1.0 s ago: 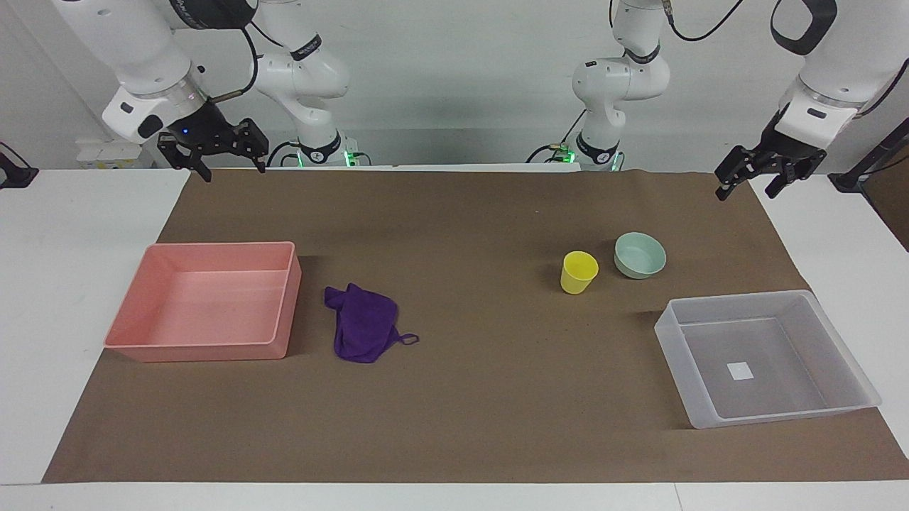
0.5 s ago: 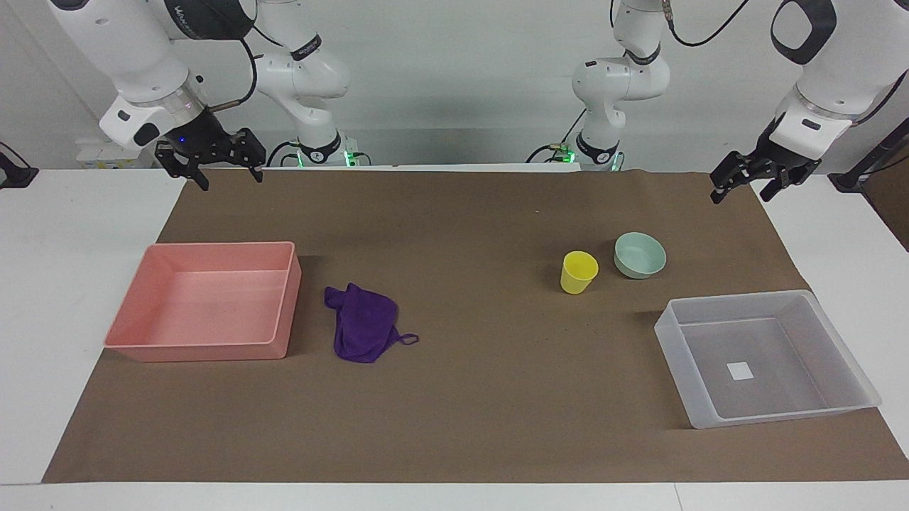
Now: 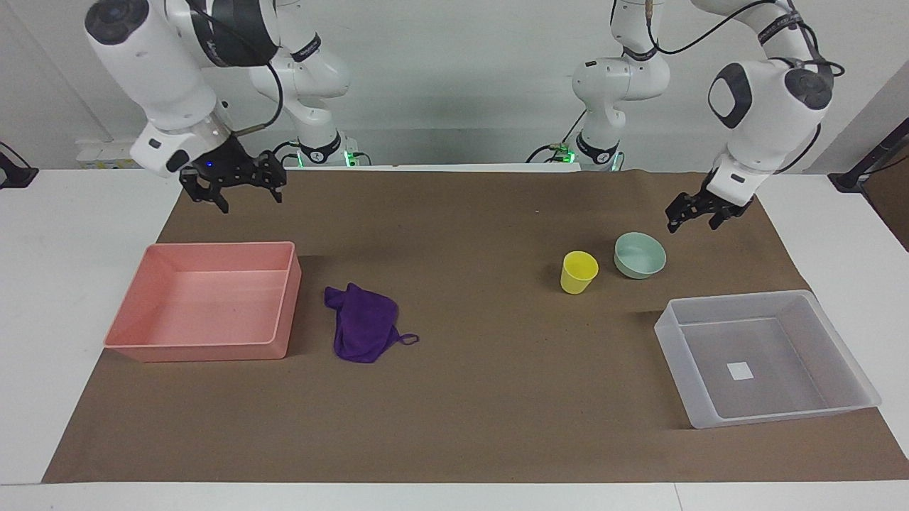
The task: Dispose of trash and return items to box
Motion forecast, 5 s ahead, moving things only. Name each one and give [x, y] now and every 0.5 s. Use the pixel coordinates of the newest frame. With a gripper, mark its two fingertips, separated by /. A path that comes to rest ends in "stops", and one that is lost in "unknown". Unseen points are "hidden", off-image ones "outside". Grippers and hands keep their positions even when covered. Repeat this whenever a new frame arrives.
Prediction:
purple cloth: [365, 322] [365, 322] [365, 325] [364, 325] [337, 296] [282, 264] [228, 264] [229, 286] [241, 302] stops
pale green bowl: [639, 255] [639, 255] [629, 252] [688, 251] [737, 324] [734, 361] stops
yellow cup: [578, 271] [578, 271] [578, 271] [578, 271] [578, 271] [578, 271] [578, 271] [578, 271] [578, 271] [586, 281] [691, 287]
robot's left gripper: [671, 230]/[709, 226] [636, 239]/[668, 234] [634, 249]/[646, 247] [707, 229]/[708, 229] [767, 324]/[768, 324] [743, 351]/[746, 349] [722, 300]/[756, 288] [579, 259]/[615, 250] [576, 261]/[602, 253] [605, 276]/[606, 276] [680, 263]/[681, 263]
robot's right gripper: [230, 210]/[279, 201] [303, 279]/[347, 267] [338, 322]/[376, 311] [352, 317]/[361, 315] [328, 282]/[330, 282] [276, 236]/[278, 236] [209, 236]/[211, 236] [217, 268]/[220, 268] [216, 276]/[234, 275] [216, 264]/[259, 258] [241, 233]/[288, 227]

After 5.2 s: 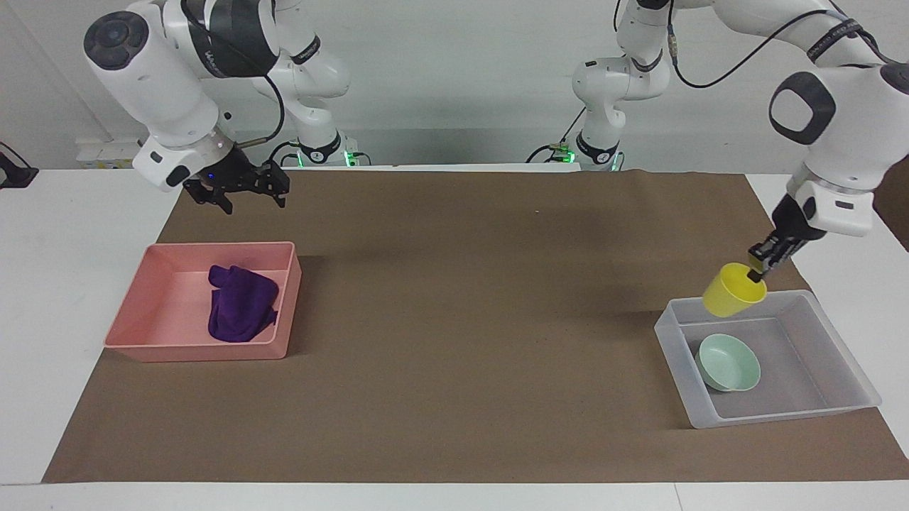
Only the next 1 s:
yellow cup: [733, 290] [747, 341] [737, 356]
robot's left gripper: [752, 276]/[752, 275] [768, 336]/[768, 336] [747, 337]/[765, 328]
robot's right gripper: [234, 212]/[282, 206] [226, 173]/[275, 167] [221, 171]/[270, 165]

